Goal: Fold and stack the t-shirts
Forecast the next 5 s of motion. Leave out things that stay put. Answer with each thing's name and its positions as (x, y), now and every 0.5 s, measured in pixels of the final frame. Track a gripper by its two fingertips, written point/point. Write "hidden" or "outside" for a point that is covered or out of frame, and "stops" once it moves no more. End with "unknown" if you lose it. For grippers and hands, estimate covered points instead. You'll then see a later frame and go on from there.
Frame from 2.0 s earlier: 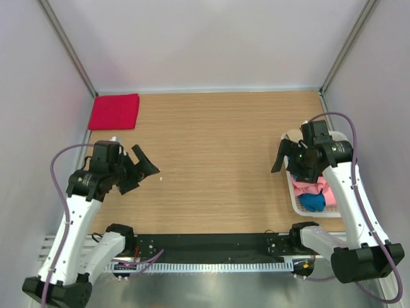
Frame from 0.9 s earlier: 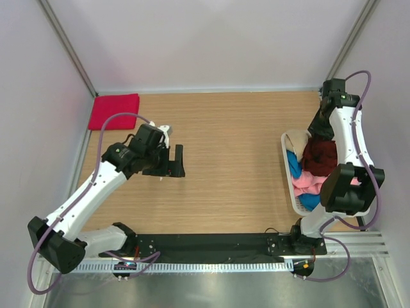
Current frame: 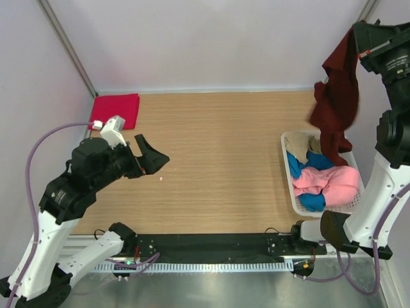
maroon t-shirt: (335, 99) (256, 113) (209, 169) (201, 184) (201, 184) (204, 157) (197, 138) (188, 162) stops
robot's left gripper: (148, 160)/(168, 156) (135, 155)/(155, 148) (132, 159)/(154, 150) (153, 176)/(177, 169) (161, 187)/(182, 182) (168, 163)/(168, 163) (129, 158)/(144, 151) (128, 183)/(151, 171) (136, 168)/(151, 158) (132, 178)/(146, 168) (129, 181)/(142, 170)
robot's right gripper: (355, 24)/(355, 24) outside (184, 140)/(191, 145) (219, 172)/(236, 172) (221, 188)/(235, 189) (234, 163)/(234, 163) (246, 147)/(254, 147) (245, 179)/(262, 180) (221, 134)/(233, 134) (221, 121)/(232, 121) (222, 122)/(229, 122)

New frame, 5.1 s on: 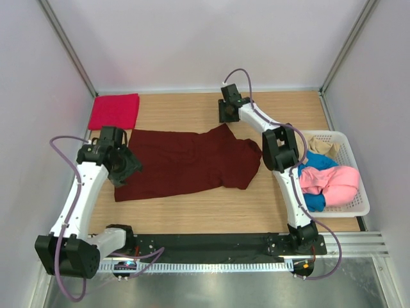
maroon t-shirt: (188, 162) (188, 162) (188, 162) (188, 162) (188, 161) (188, 162) (188, 162) (192, 151) (197, 136) (210, 102) (217, 108)
robot's left gripper: (126, 182)/(139, 171) (115, 180)/(128, 168) (116, 180)/(129, 168) (113, 188)/(126, 172) (112, 183)/(117, 176) (111, 176)/(116, 170) (114, 176)/(118, 171) (116, 172)/(116, 171) (108, 129)/(109, 129) (91, 77)/(91, 77) (55, 65)/(55, 65)
robot's right gripper: (221, 122)/(228, 122) (222, 125)/(229, 125) (225, 126)/(225, 126) (227, 128)/(227, 128) (226, 118)/(226, 118) (227, 122)/(227, 122) (227, 122)/(227, 122) (230, 119)/(230, 119) (257, 79)/(257, 79) (315, 29)/(315, 29) (386, 20)/(386, 20)

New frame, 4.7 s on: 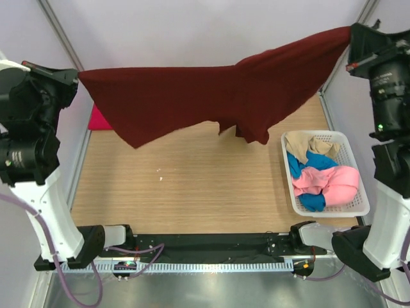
maroon t-shirt: (217, 90) (218, 126) (208, 140) (215, 143) (212, 161) (200, 178) (196, 162) (193, 152) (192, 157) (192, 164) (192, 165)
robot's left gripper: (72, 69)/(72, 69) (46, 72)/(46, 72) (35, 70)/(35, 70) outside (9, 105)/(9, 104) (112, 104)/(112, 104) (124, 105)/(124, 105) (125, 98)/(125, 98) (120, 111)/(120, 111) (121, 129)/(121, 129) (122, 136)/(122, 136)
robot's right gripper: (355, 22)/(355, 22) (409, 27)/(409, 27) (388, 13)/(388, 13) outside outside (269, 57)/(269, 57) (246, 71)/(246, 71) (247, 70)/(247, 70) (251, 91)/(251, 91) (256, 112)/(256, 112) (256, 125)/(256, 125)

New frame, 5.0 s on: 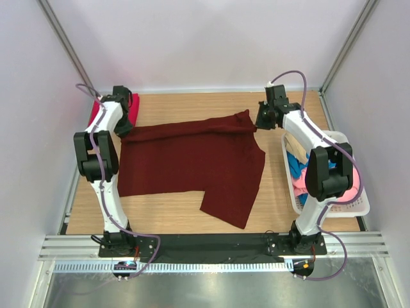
robot's left gripper: (121, 138)/(122, 137) (113, 136)/(124, 129) (126, 144)/(136, 139) (124, 151)/(131, 147) (124, 153)/(129, 150) (127, 154)/(129, 153) (127, 153)/(128, 152) (127, 153)/(129, 151) (128, 152)/(129, 151) stops
robot's right gripper: (256, 127)/(257, 127) (249, 121)/(259, 124) (243, 129)/(253, 132) (246, 138)/(257, 140) (246, 139)/(256, 141) (246, 140)/(256, 142) (248, 142)/(258, 144) (248, 145)/(257, 147) (248, 146)/(258, 148) (250, 148)/(258, 150) (251, 146)/(258, 147)

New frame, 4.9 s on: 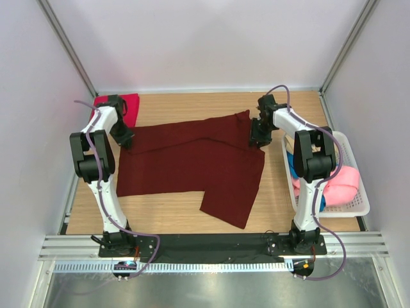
maroon t-shirt: (192, 165) (192, 165) (192, 165) (192, 165) (198, 156) (209, 137) (217, 131) (209, 165) (196, 180) (194, 168) (193, 170)
robot's left gripper: (128, 149)/(128, 149) (128, 149)/(129, 149) (128, 147)/(129, 147) (128, 147)/(128, 147) (122, 132)/(122, 132) (90, 83)/(90, 82) (28, 87)/(29, 87) (65, 84)/(66, 83) (121, 118)/(122, 118) (130, 114)/(130, 114) (123, 110)/(123, 110)
robot's right gripper: (250, 146)/(258, 147) (250, 146)/(258, 147) (251, 149)/(257, 150) (255, 147)/(255, 147) (268, 106)/(268, 106) (325, 50)/(325, 50) outside (355, 49)/(355, 49) (263, 83)/(263, 83) (248, 89)/(248, 89) (251, 99)/(251, 99)

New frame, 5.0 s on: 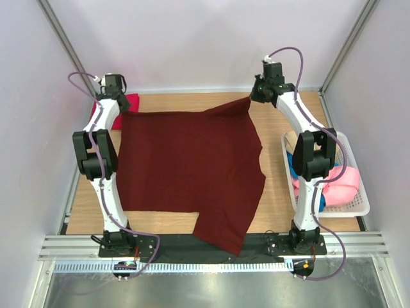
maroon t-shirt: (193, 170) (192, 173) (192, 178) (192, 181) (192, 182) (192, 183) (192, 183) (192, 183) (192, 183) (193, 178) (195, 171)
robot's left gripper: (123, 110)/(123, 109) (122, 114)/(122, 114) (120, 123)/(120, 123) (119, 135)/(119, 135) (116, 139)/(116, 139) (116, 145)/(116, 144) (117, 150)/(117, 150) (113, 155)/(120, 152) (121, 140)/(126, 136) (128, 138)/(133, 135) (127, 139)/(138, 131)
robot's right gripper: (251, 98)/(251, 98) (253, 111)/(253, 111) (253, 131)/(253, 131) (254, 138)/(254, 138) (254, 147)/(254, 147) (253, 155)/(253, 155) (254, 156)/(254, 156) (250, 170)/(253, 171) (247, 135)/(249, 136) (249, 134)/(250, 134) (244, 123)/(256, 124)

